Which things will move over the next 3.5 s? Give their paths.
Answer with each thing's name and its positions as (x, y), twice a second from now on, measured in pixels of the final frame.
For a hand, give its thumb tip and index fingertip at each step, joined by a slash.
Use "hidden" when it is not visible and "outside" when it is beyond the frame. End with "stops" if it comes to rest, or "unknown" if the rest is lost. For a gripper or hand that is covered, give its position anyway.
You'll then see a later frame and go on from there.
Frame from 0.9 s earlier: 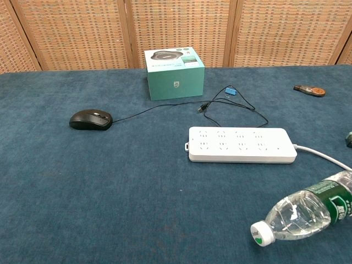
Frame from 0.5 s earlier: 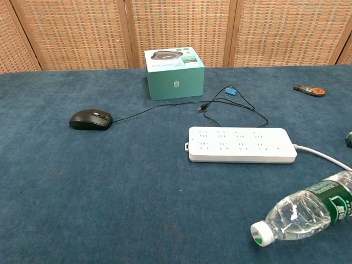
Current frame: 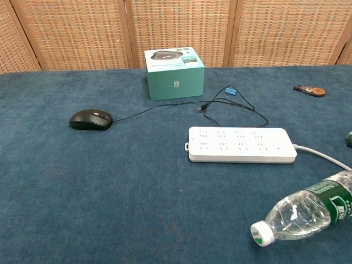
robot hand: outside (316, 117)/(286, 112) (305, 136)/(279, 131) (300, 145)/(276, 140) (297, 145)/(275, 142) (299, 126)/(276, 125) outside outside

